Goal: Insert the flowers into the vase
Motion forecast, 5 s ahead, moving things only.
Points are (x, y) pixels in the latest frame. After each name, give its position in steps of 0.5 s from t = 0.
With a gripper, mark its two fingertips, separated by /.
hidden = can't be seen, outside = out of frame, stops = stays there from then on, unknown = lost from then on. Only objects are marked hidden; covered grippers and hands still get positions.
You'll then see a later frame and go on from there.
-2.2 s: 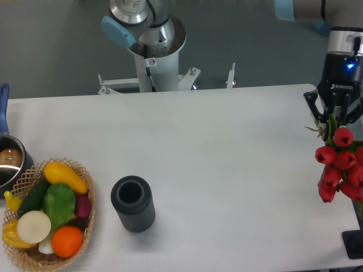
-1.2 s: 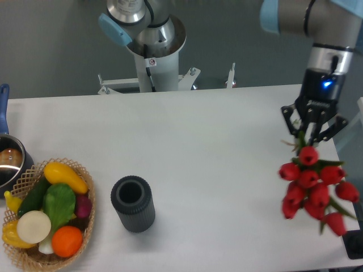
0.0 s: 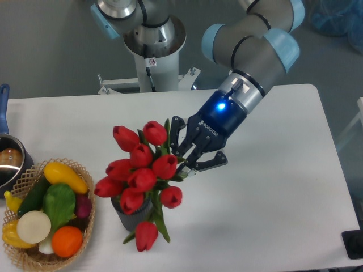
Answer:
red tulip bouquet: (142, 177) (130, 143) (127, 114) (122, 113) (115, 119) (115, 124) (118, 130) (121, 136) (125, 146) (130, 155) (131, 160)
gripper: (168, 179)/(165, 175) (151, 164)/(148, 161) (139, 146)/(136, 142) (130, 149)/(127, 145) (123, 155)/(121, 151) (122, 161)/(119, 157) (123, 165)/(120, 161) (125, 167)/(123, 164) (129, 173)/(126, 169) (134, 182)/(132, 178) (134, 181)/(131, 177)

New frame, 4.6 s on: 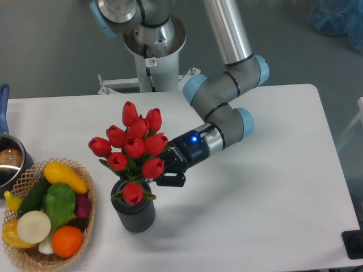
red tulip bouquet: (131, 158) (130, 161) (130, 164) (131, 167) (132, 171) (132, 173) (132, 172) (133, 169) (124, 183) (120, 190) (120, 191)
gripper: (134, 182)/(132, 178) (134, 181)/(131, 177) (133, 185)/(131, 181) (134, 188)/(131, 184) (136, 190)/(132, 185) (137, 191)/(132, 185) (138, 195)/(133, 187) (139, 196)/(131, 185) (142, 199)/(129, 181) (149, 202)/(129, 175) (152, 196)/(130, 168)

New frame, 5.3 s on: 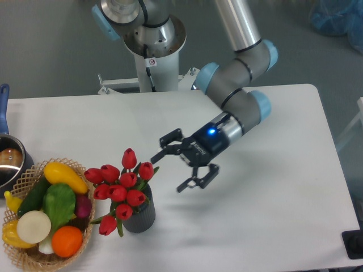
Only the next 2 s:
red tulip bouquet: (121, 191) (121, 191) (121, 191) (126, 182) (130, 173)
dark gray ribbed vase: (133, 204) (133, 204) (133, 204) (137, 195) (141, 186)
gripper: (175, 190)/(151, 164) (239, 161)/(206, 142) (321, 132)/(280, 122) outside/(331, 84) outside/(343, 30)

